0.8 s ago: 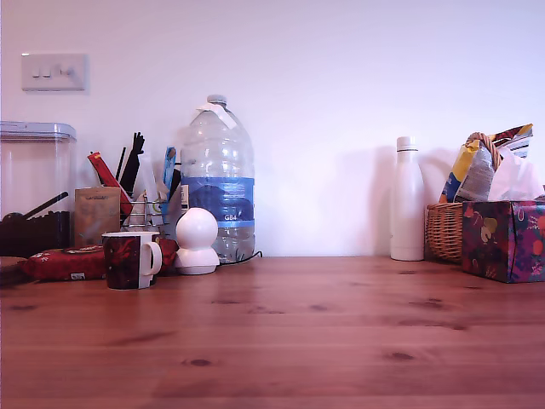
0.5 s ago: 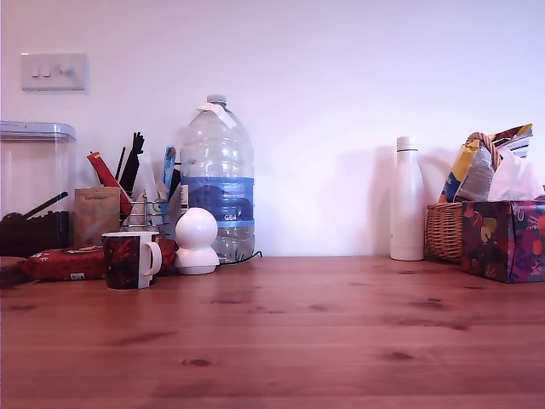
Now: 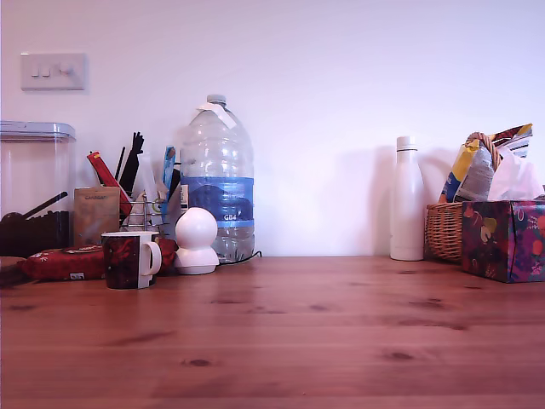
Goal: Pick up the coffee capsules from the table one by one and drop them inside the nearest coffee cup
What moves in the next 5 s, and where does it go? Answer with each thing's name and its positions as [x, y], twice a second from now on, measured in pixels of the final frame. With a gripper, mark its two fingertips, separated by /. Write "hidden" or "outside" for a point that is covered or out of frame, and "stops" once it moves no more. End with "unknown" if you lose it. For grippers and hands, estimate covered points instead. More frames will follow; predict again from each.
brown coffee capsule: hidden hidden hidden [30, 111] [33, 125] [65, 136] [100, 151] [115, 181] [113, 206] [109, 221] [109, 221]
gripper: outside outside [23, 88]/[41, 85] [52, 109]/[70, 108] [52, 117]/[69, 115] [72, 128]/[88, 127] [110, 147]/[123, 146] [126, 179]/[138, 178] [123, 204]/[135, 203] [120, 223]/[132, 221] [119, 218]/[131, 217]

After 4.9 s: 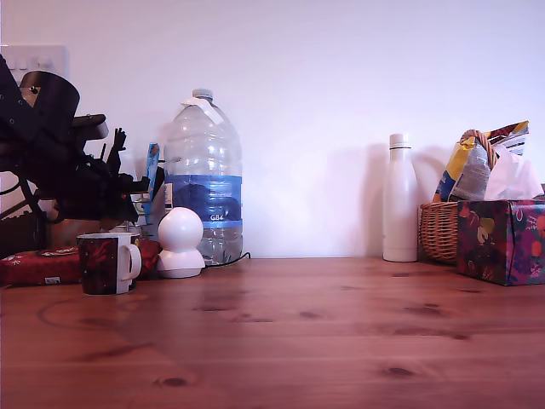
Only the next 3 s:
gripper: [120, 221]/[132, 220] [101, 218]/[126, 217] [104, 220]/[118, 219] [106, 192]/[106, 192] [70, 189]/[70, 189] [27, 187]/[27, 187] outside

